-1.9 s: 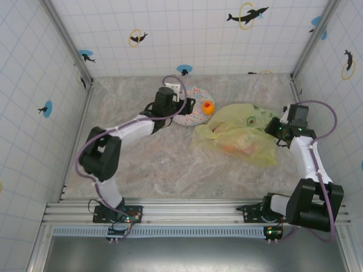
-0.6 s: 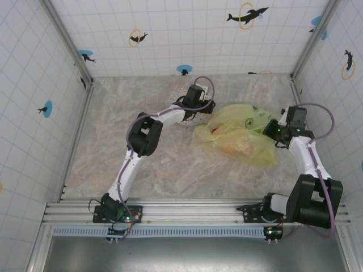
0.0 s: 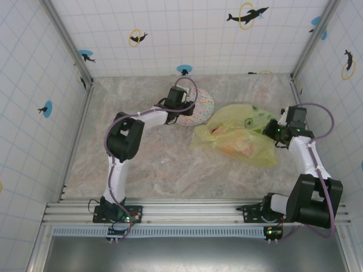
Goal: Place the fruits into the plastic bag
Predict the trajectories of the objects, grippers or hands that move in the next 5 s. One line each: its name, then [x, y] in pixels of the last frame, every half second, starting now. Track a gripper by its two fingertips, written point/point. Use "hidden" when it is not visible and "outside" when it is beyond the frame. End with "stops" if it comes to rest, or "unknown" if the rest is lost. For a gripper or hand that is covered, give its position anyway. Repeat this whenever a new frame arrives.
orange fruit: hidden hidden [194, 130] [206, 126] [213, 123] hidden hidden [211, 125] stops
yellow plastic bag: [239, 133] [235, 134] [228, 135] stops
robot's left gripper: [185, 105]/[195, 107] [176, 107]/[186, 108] [196, 123]/[205, 129] [206, 123]/[215, 127] [217, 117]/[226, 120] [219, 114]/[231, 118] [214, 113]/[226, 118] [203, 122]/[216, 129] [185, 141]/[198, 145] [180, 147]/[194, 147] [182, 152]/[195, 150]
robot's right gripper: [266, 129]/[266, 129] [257, 127]/[257, 127] [233, 125]/[234, 125] stops

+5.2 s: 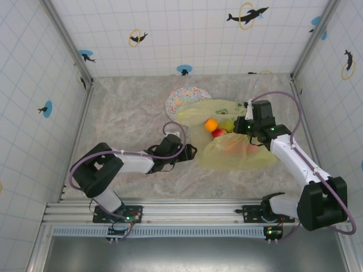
orange fruit: [211, 125] [211, 125] [211, 125] [208, 120] hidden [207, 116] [211, 109] [205, 111] stops
yellow plastic bag: [228, 135] [228, 135] [228, 135] [226, 131] [225, 118] [222, 131] [219, 122] [213, 125] [209, 125] stops
green fruit: [227, 126] [227, 126] [227, 126] [219, 126] hidden hidden hidden hidden hidden hidden hidden
robot's left gripper: [184, 153]/[196, 150] [196, 151]/[201, 150] [203, 145]/[203, 145] [211, 134]/[211, 134] [210, 109]/[210, 109] [204, 114]/[204, 114] [202, 105]/[202, 105] [193, 108]/[202, 110] [157, 97]/[177, 99] [108, 129]/[128, 122] [100, 154]/[119, 147]
robot's right gripper: [234, 123]/[235, 123] [234, 123]/[235, 123] [237, 123]/[237, 123] [245, 115]/[245, 115] [255, 103]/[255, 103] [244, 120]/[244, 120] [240, 117]/[240, 117] [238, 114]/[247, 116] [247, 91]/[266, 94] [269, 118]/[291, 126] [261, 145]/[281, 151]

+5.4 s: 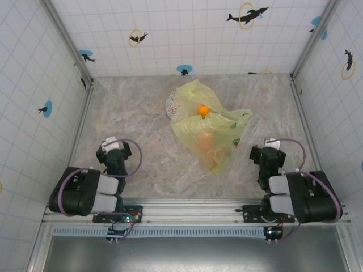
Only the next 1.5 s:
robot's right gripper: [257, 146]/[277, 150] [256, 138]/[276, 142] stops

